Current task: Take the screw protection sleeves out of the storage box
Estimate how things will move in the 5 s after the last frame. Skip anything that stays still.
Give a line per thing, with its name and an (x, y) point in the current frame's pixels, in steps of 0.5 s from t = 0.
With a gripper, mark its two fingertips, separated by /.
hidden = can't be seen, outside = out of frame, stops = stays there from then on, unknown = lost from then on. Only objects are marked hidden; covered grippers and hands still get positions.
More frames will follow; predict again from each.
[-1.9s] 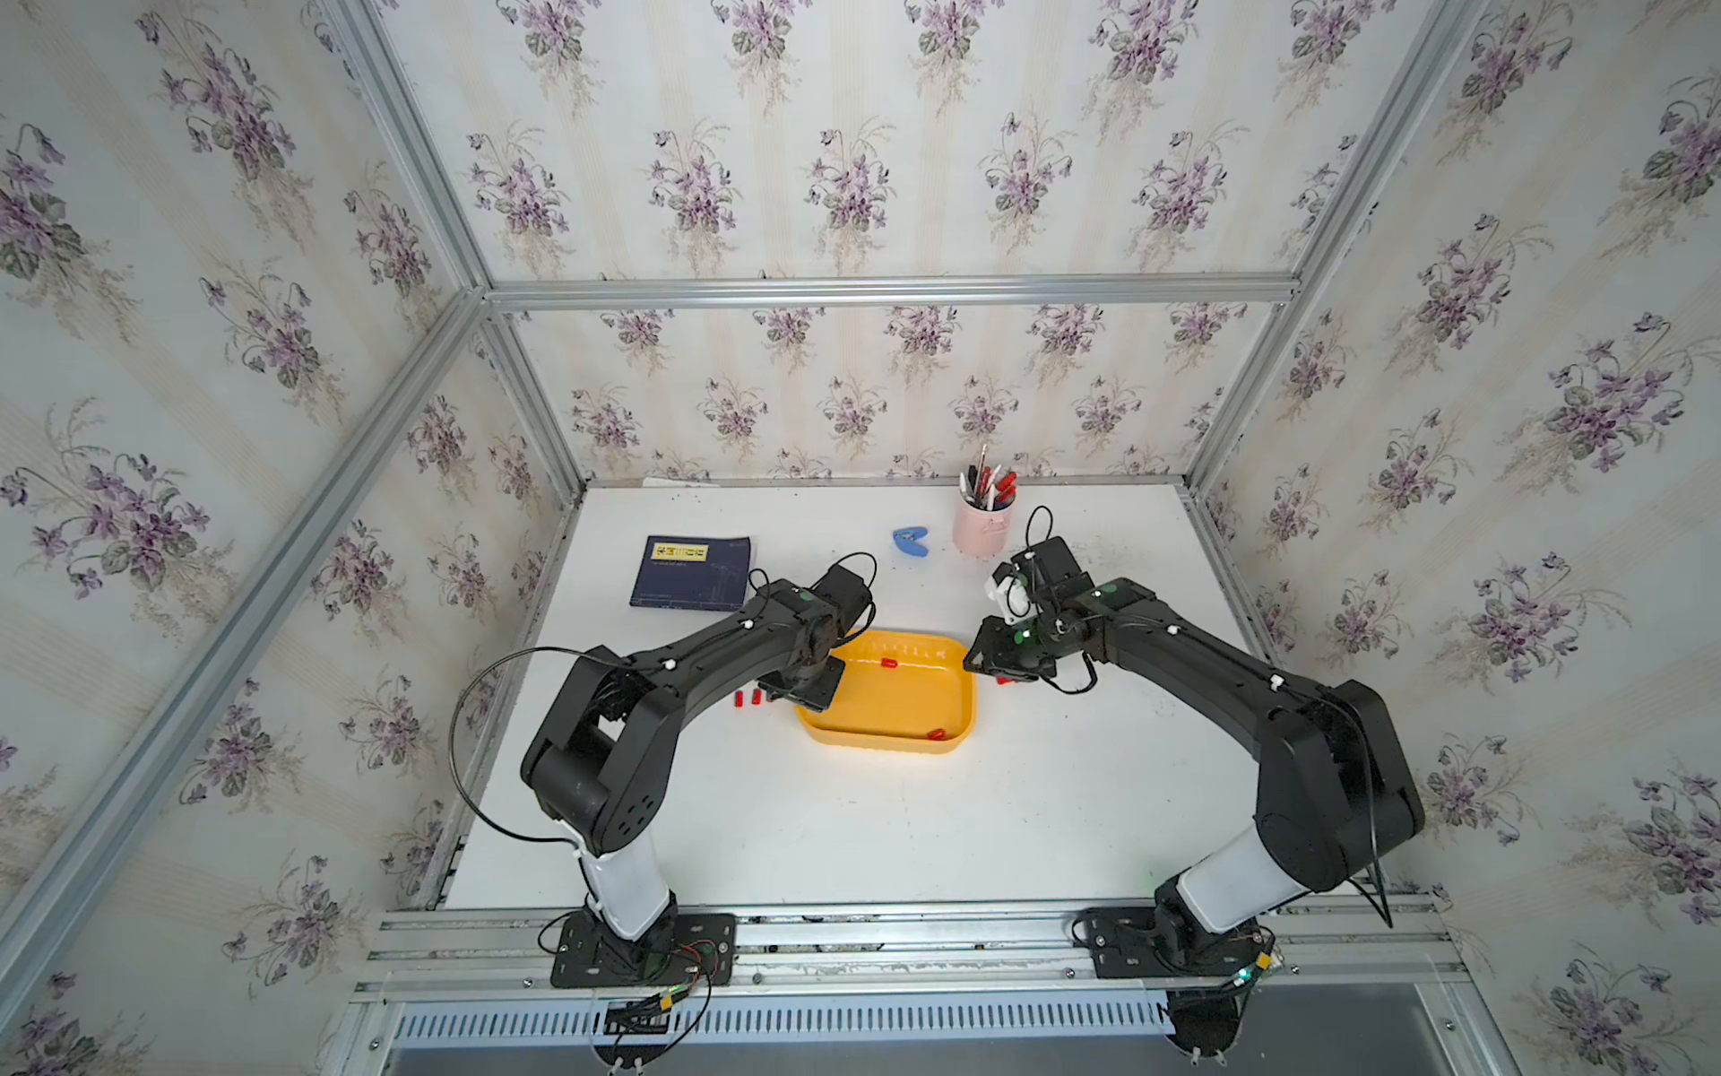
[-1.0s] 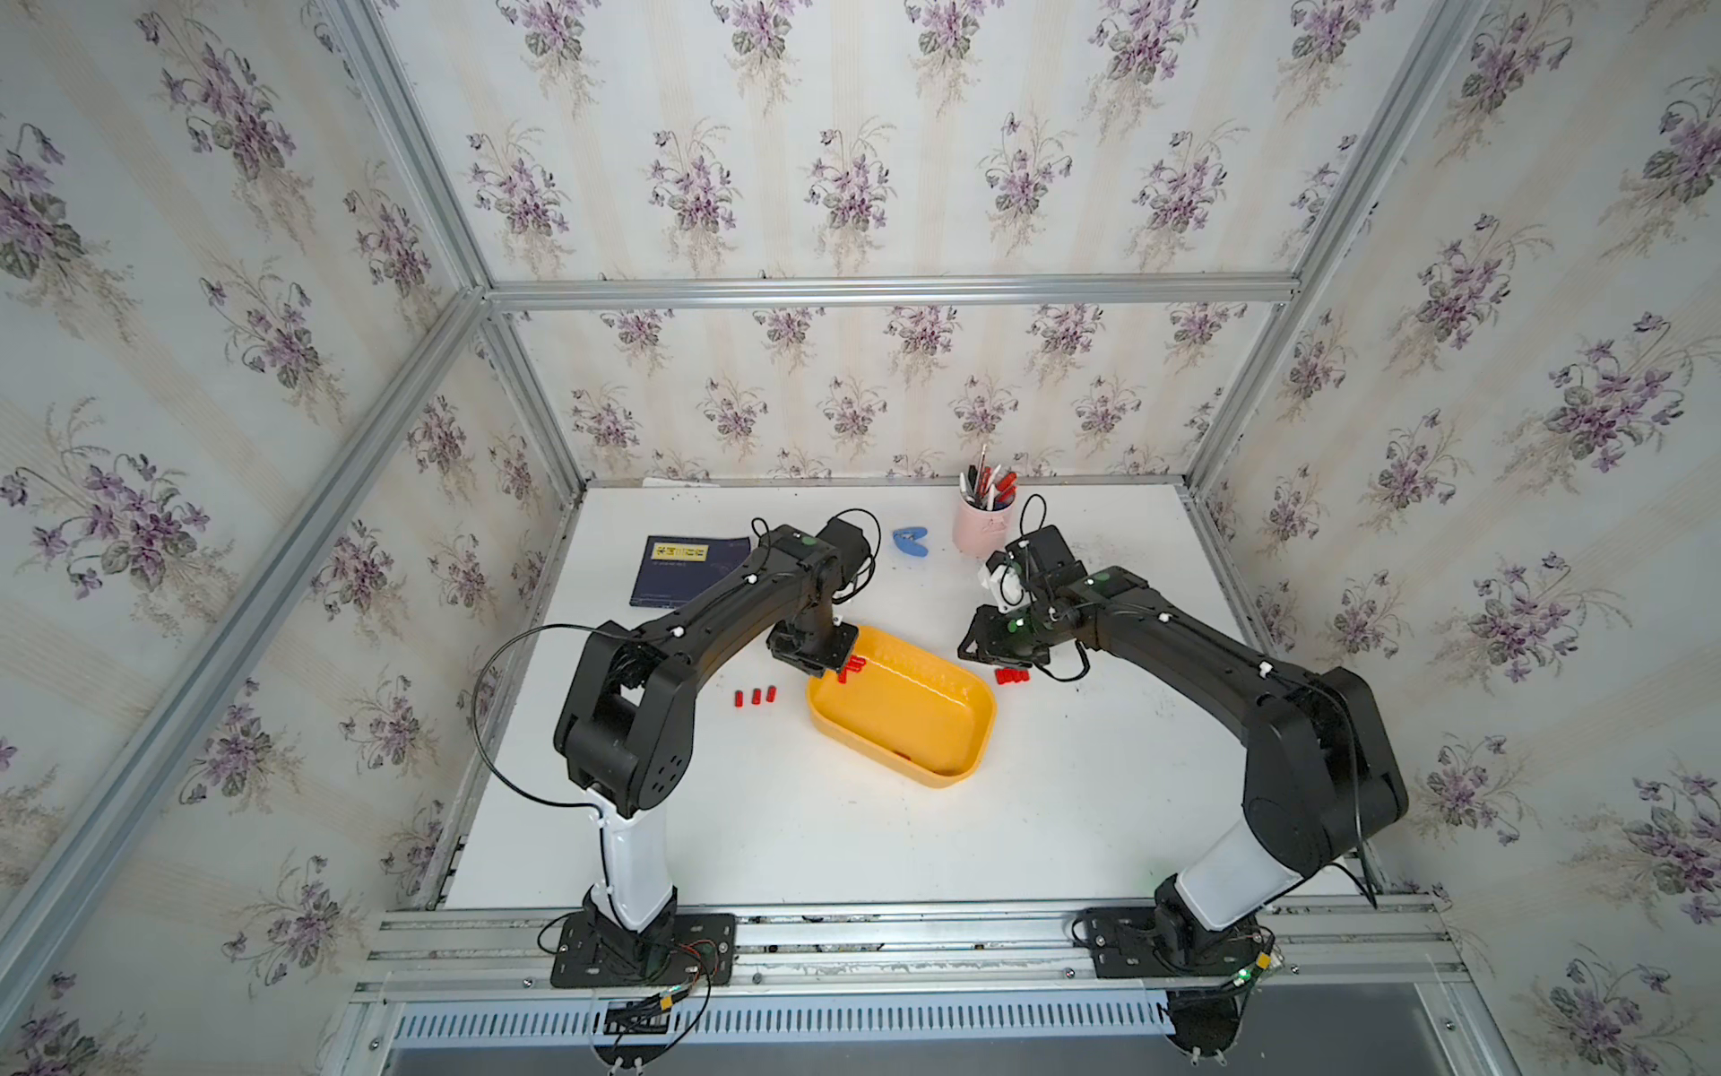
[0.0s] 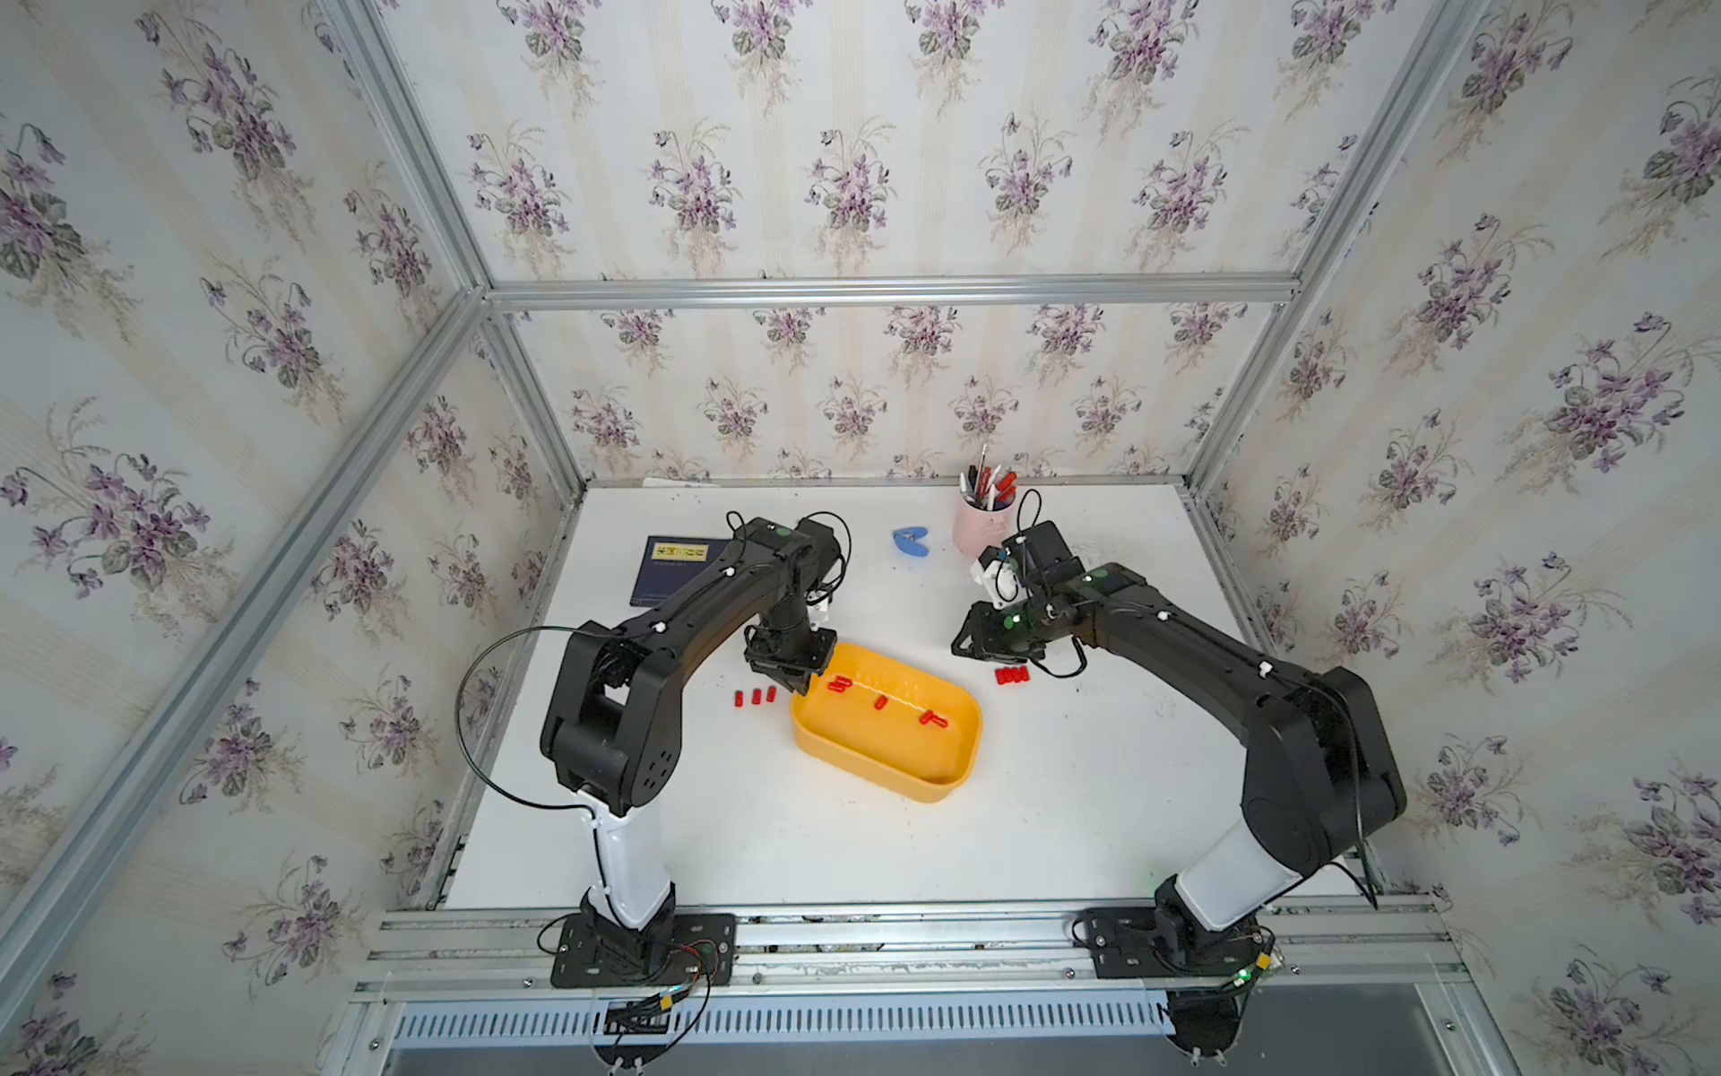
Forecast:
red screw sleeve: (879, 702) (930, 691) (930, 691) (930, 691) hidden hidden hidden hidden hidden hidden hidden
red screw sleeve: (938, 721) (952, 689) (952, 689) (952, 689) (952, 689) (955, 691) (955, 691) hidden hidden (949, 686) (949, 686)
robot's left gripper: (802, 692)/(805, 692) (809, 696)/(813, 696) (792, 691)/(820, 693) (821, 653)/(856, 662) (897, 664)/(928, 679) (917, 679)/(936, 689) (915, 683)/(931, 692) (917, 689)/(929, 695) (919, 682)/(926, 687) (904, 684)/(909, 689) (891, 691)/(896, 700)
robot's right gripper: (954, 649)/(970, 651) (949, 651)/(965, 652) (945, 650)/(961, 652) (950, 637)/(967, 638) (995, 624)/(1013, 628) (994, 631)/(1012, 635) stops

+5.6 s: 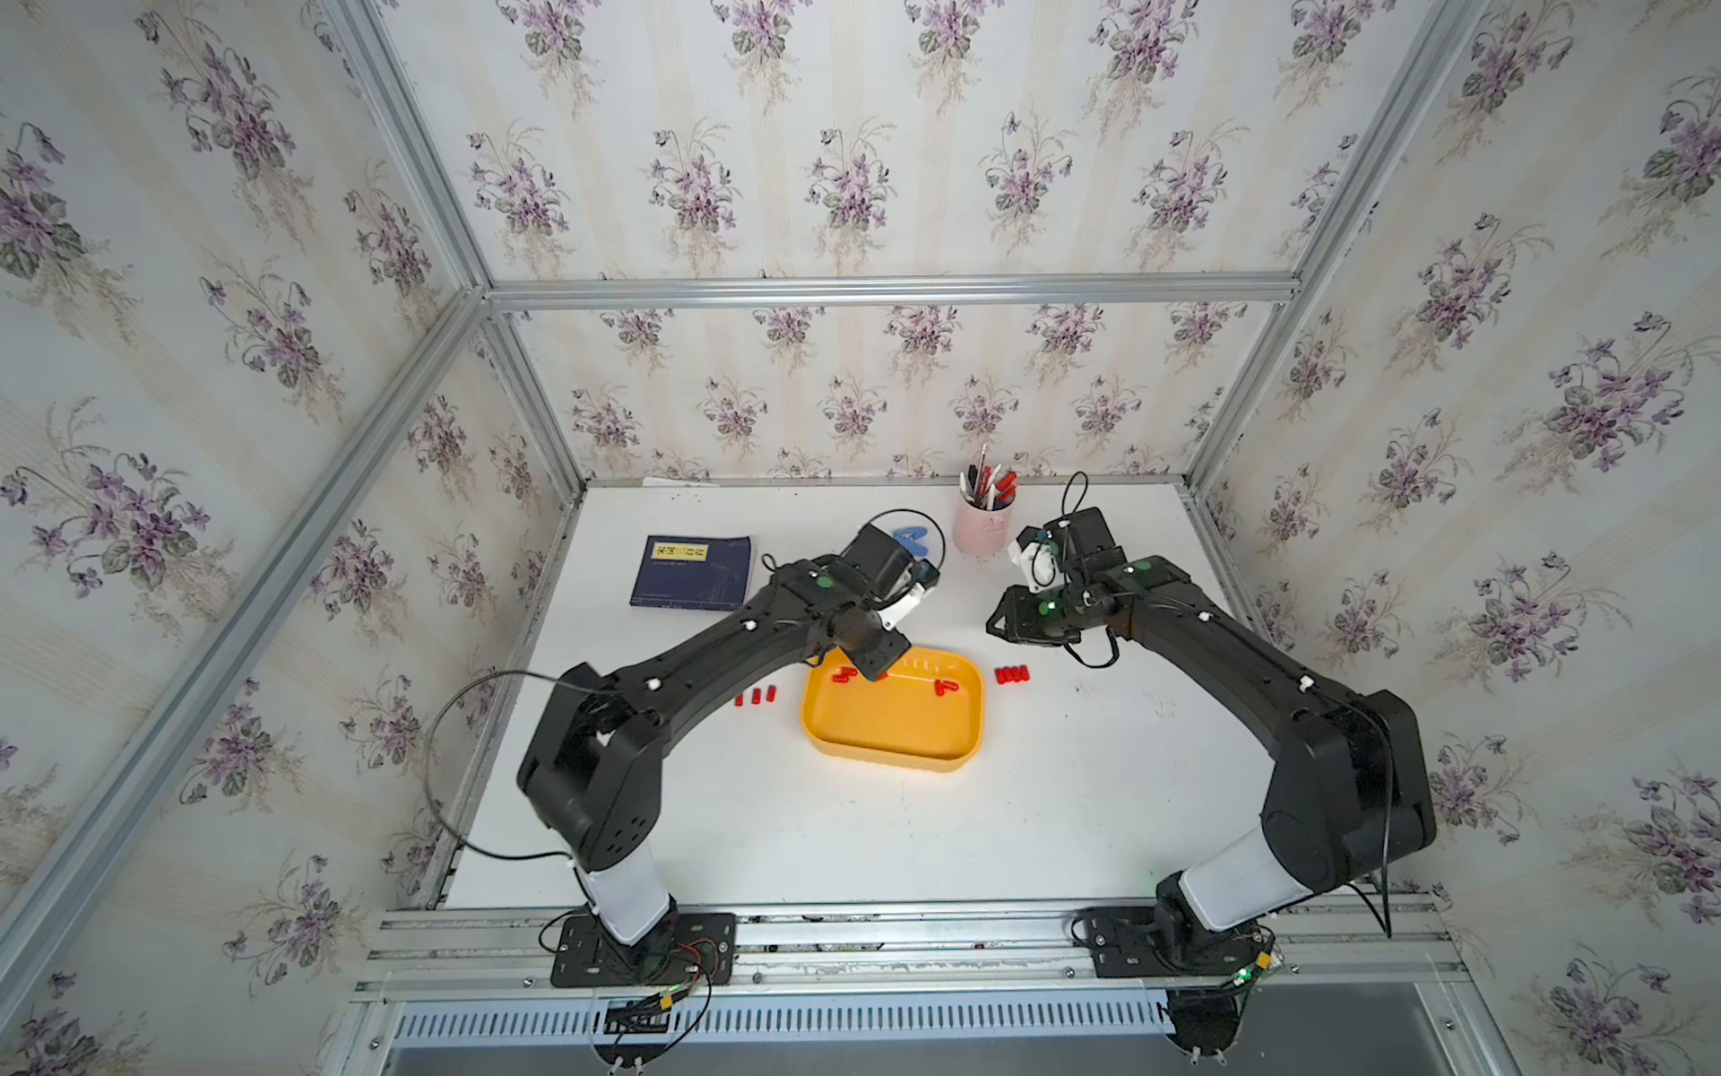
robot's left gripper: (867, 629)/(892, 657) (784, 620)/(825, 627) (751, 642)/(793, 643) (740, 652)/(781, 651) stops
robot's right gripper: (988, 628)/(1006, 630) (894, 645)/(904, 630) (884, 675)/(888, 657) (887, 692)/(889, 675) (884, 692)/(886, 674) (882, 690)/(884, 676) (884, 681)/(885, 675) (927, 617)/(930, 614) (1028, 627)/(1033, 626) (1034, 654)/(1039, 654) (1033, 667)/(1039, 667)

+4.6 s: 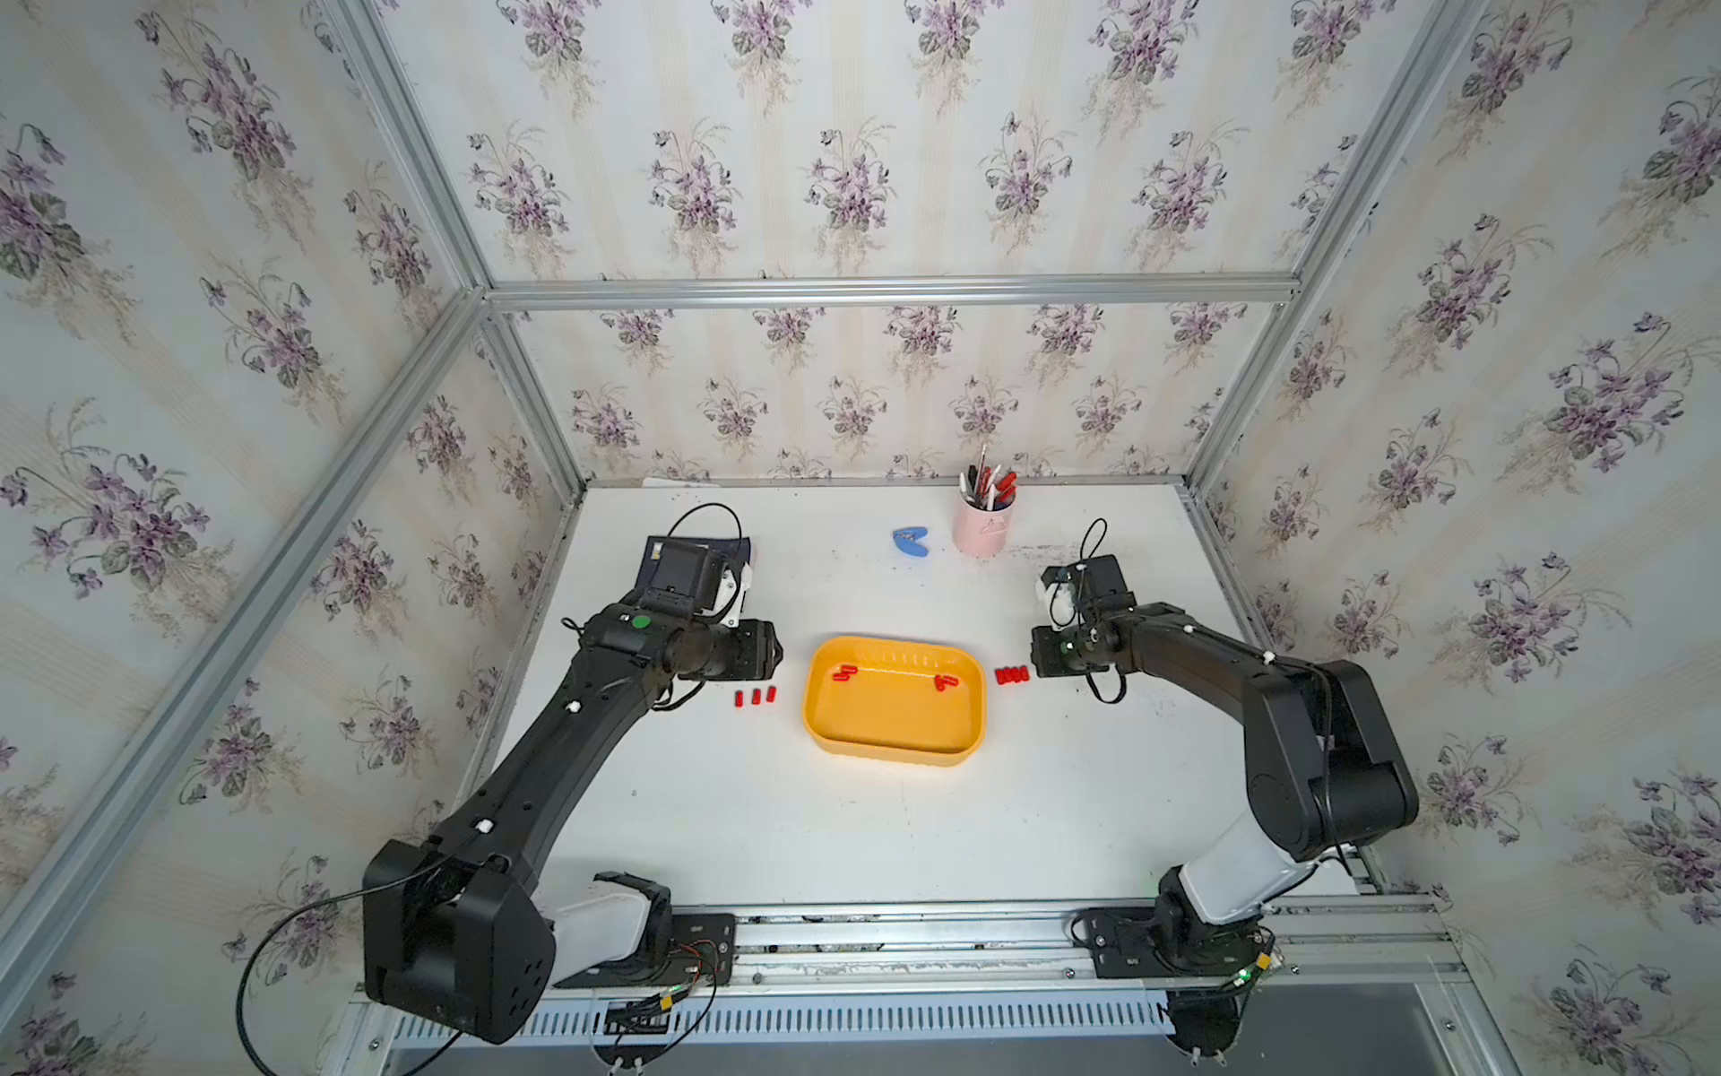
robot's left gripper: (741, 656)/(780, 654) (742, 657)/(781, 656) (742, 659)/(781, 657) (749, 662)/(789, 661) (842, 669)/(881, 682) (923, 676)/(953, 683) (934, 686)/(954, 688) (927, 685)/(947, 687) (930, 680)/(948, 683) (930, 683)/(936, 685) (912, 700)/(918, 703)
robot's right gripper: (1034, 658)/(1039, 658) (1032, 668)/(1039, 668) (1031, 668)/(1041, 668) (1041, 644)/(1054, 643) (1043, 620)/(1057, 620) (1041, 624)/(1055, 624) (1039, 628)/(1052, 627) stops

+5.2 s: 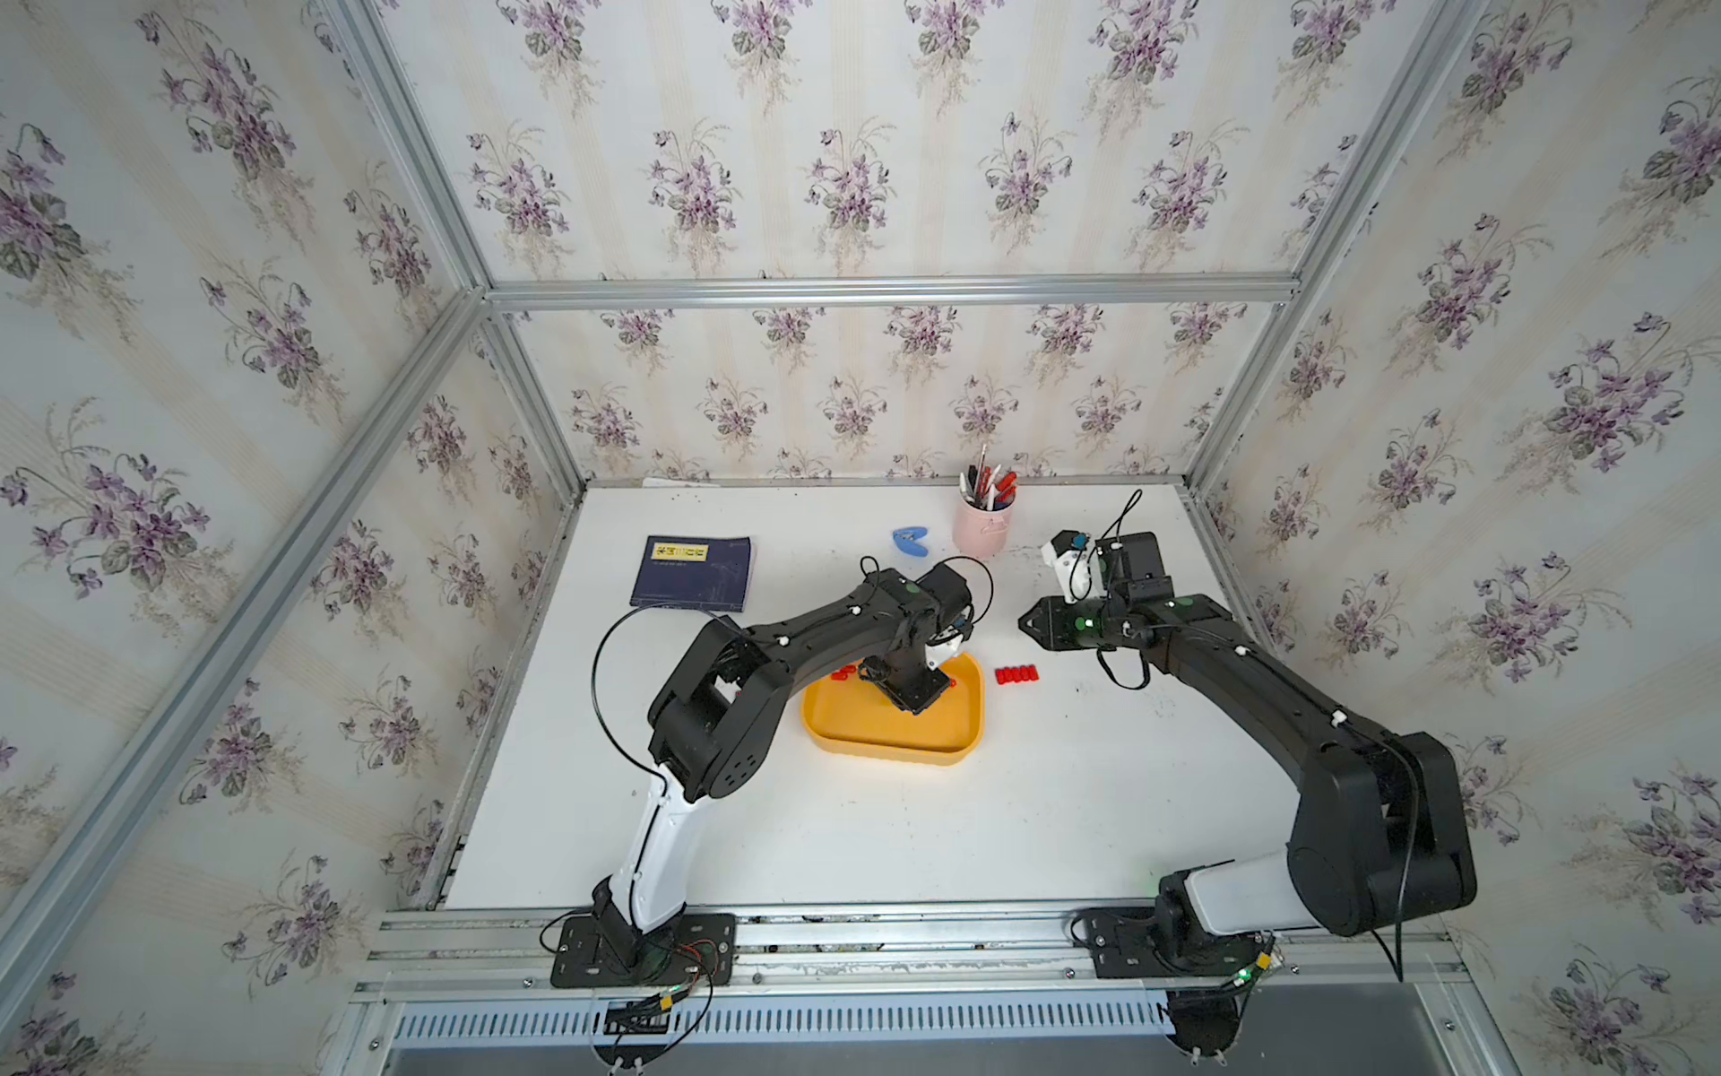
robot's left gripper: (908, 703)/(912, 706) (894, 695)/(909, 715) (837, 611)/(869, 631) (758, 631)/(799, 636) (752, 640)/(792, 643) stops
robot's right gripper: (1021, 624)/(1033, 623) (1014, 627)/(1027, 627) (975, 626)/(987, 619) (899, 696)/(903, 680) (903, 714)/(906, 698) (903, 716)/(906, 700) (903, 710)/(904, 707) (910, 669)/(911, 667) (906, 710)/(913, 694) (899, 717)/(906, 700) (897, 718)/(902, 706)

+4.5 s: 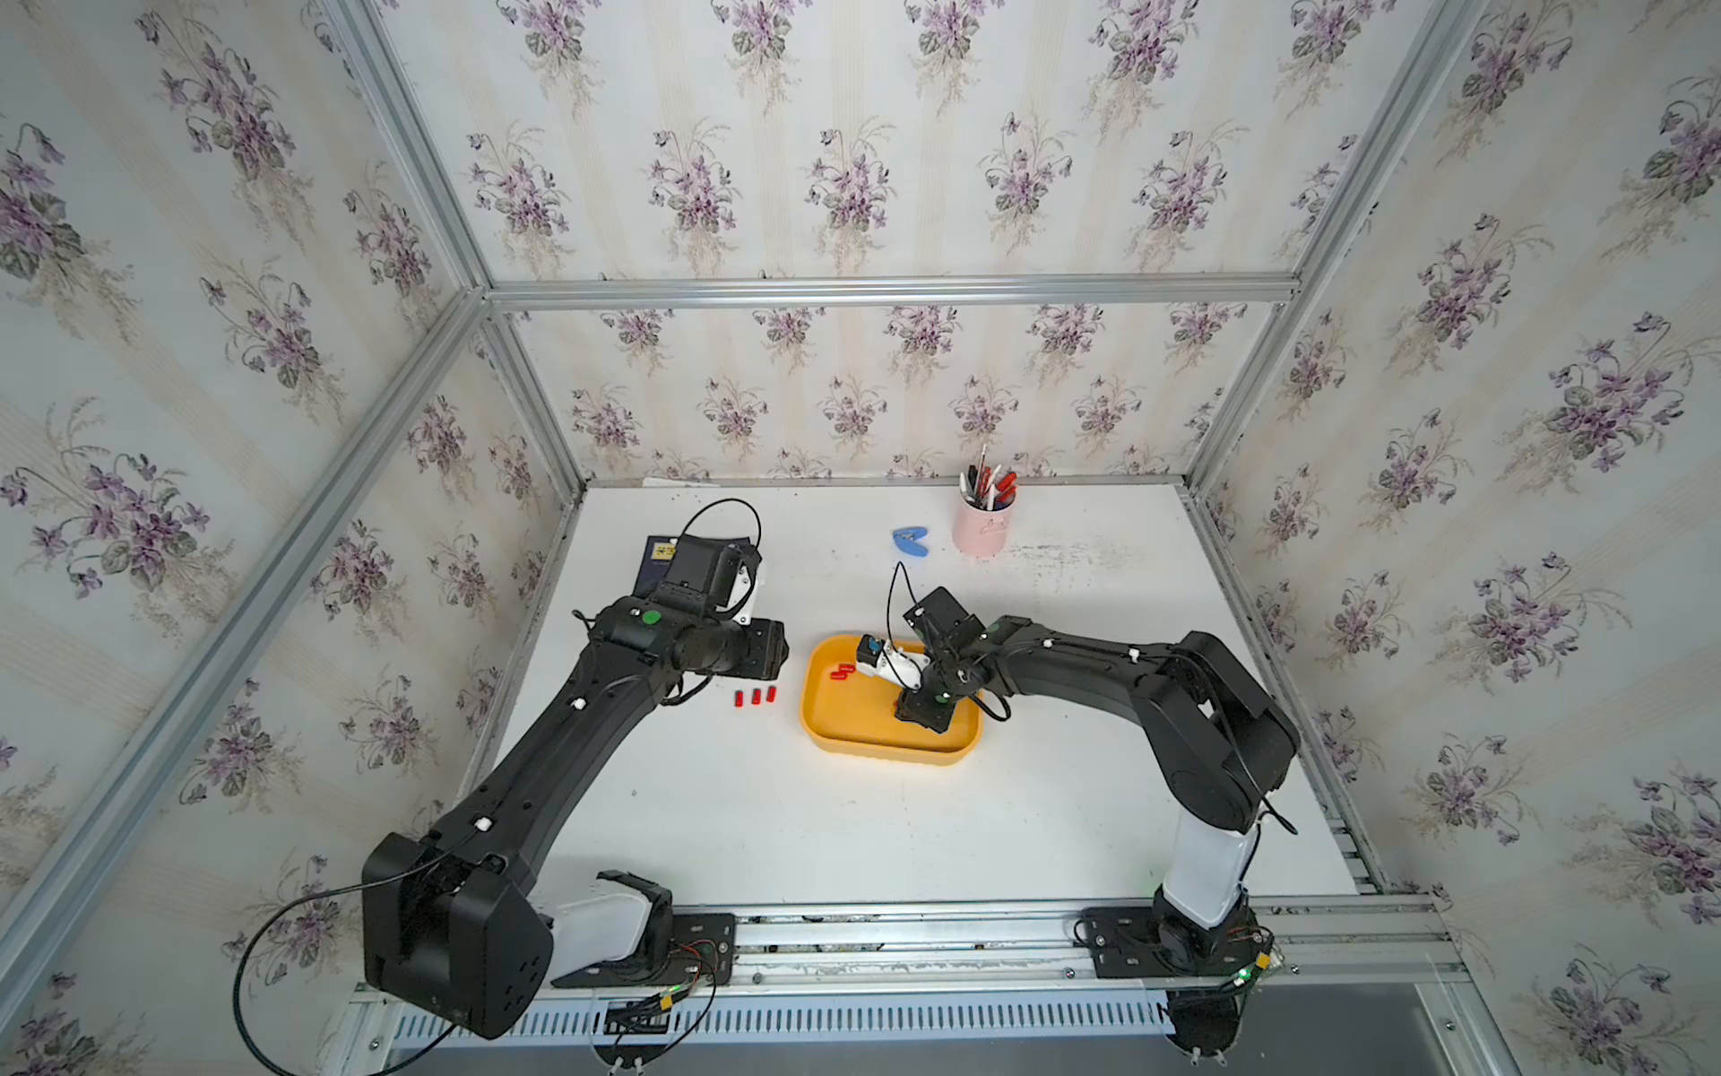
robot's left gripper: (746, 649)/(786, 652) (746, 651)/(786, 654) (745, 649)/(785, 652) (745, 648)/(785, 651) (748, 648)/(788, 651) (749, 649)/(789, 652) (749, 651)/(789, 654) (750, 651)/(789, 654) (749, 651)/(788, 654) (793, 647)/(832, 657) (886, 659)/(918, 675)
robot's right gripper: (899, 717)/(906, 700) (897, 718)/(902, 706) (897, 692)/(900, 687) (934, 639)/(937, 635) (1030, 640)/(1036, 638) (1041, 666)/(1046, 665) (1041, 670)/(1049, 669) (1039, 667)/(1048, 666) (1040, 661)/(1050, 659) (1041, 610)/(1054, 608) (1029, 611)/(1042, 610)

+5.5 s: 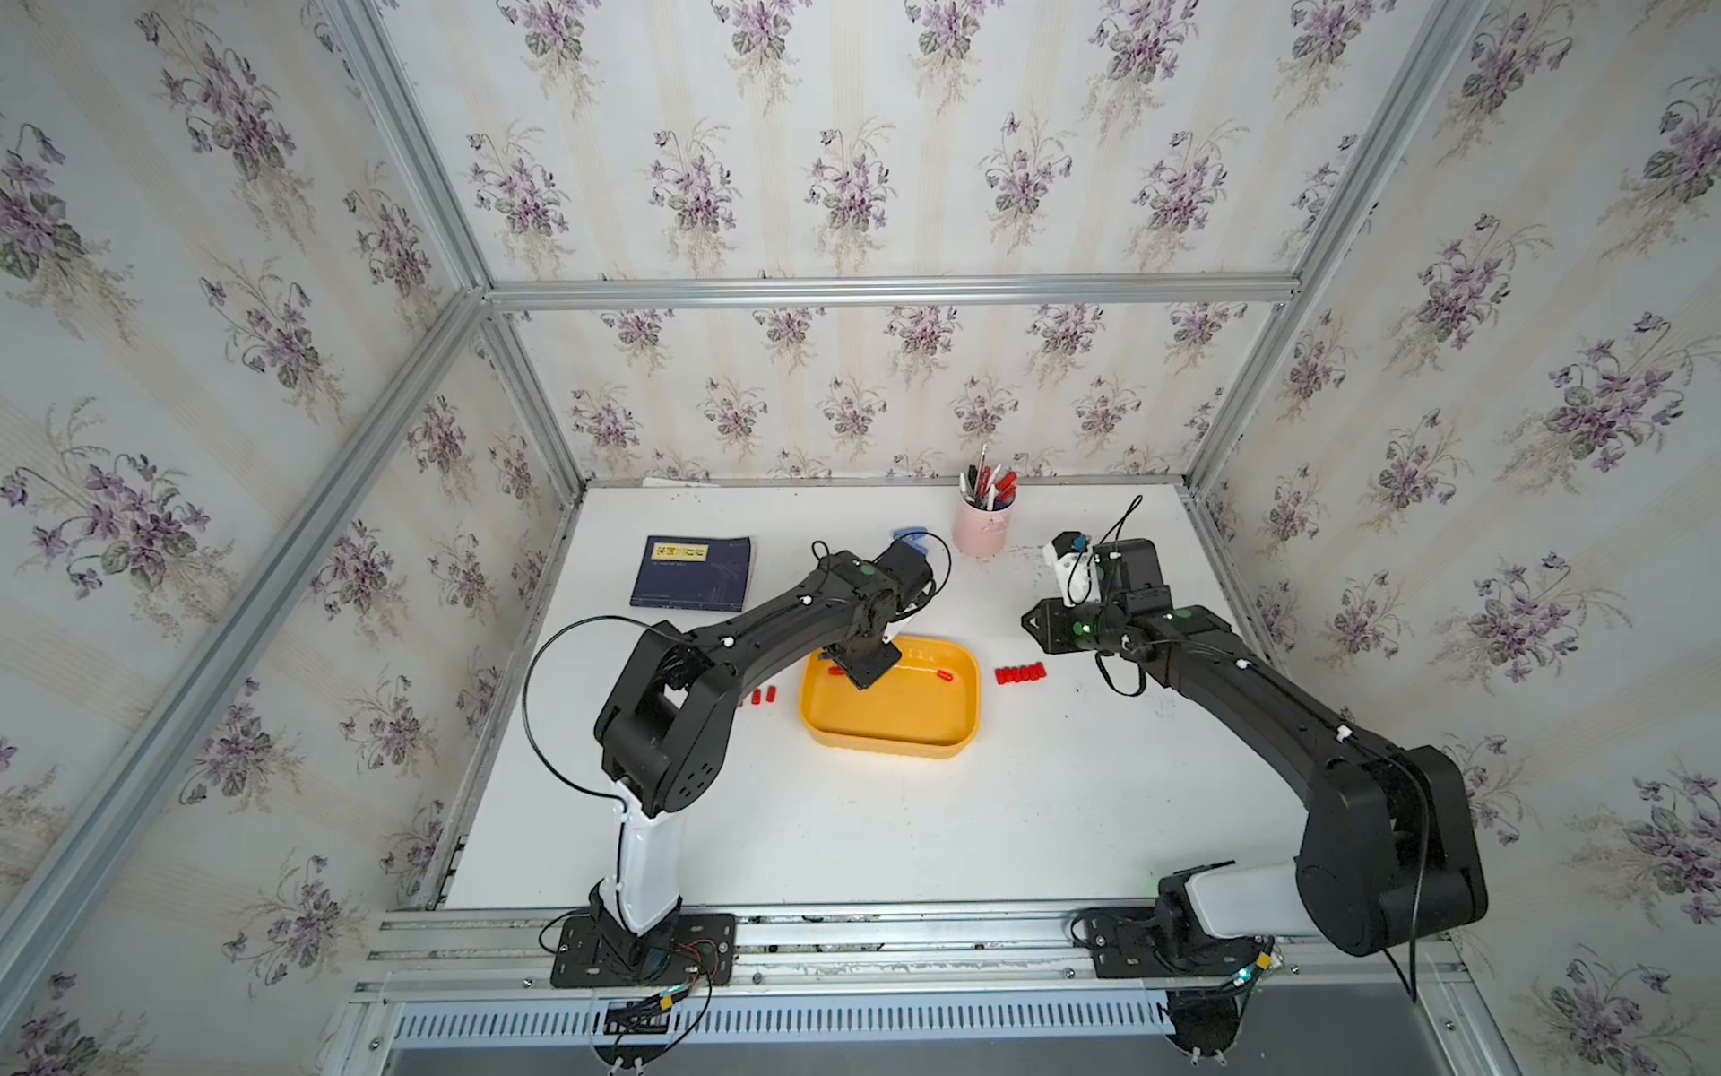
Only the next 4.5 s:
red screw sleeve: (944, 675) (944, 676) (939, 693) (913, 722) (900, 732) stops
robot's left gripper: (843, 653)/(863, 675) (830, 659)/(842, 677) (830, 659)/(842, 678) (833, 662)/(840, 672) (836, 663)/(841, 669) (827, 662)/(833, 666) (777, 659)/(785, 660) (727, 692)/(734, 692) (733, 701)/(741, 701) (744, 703)/(754, 703)

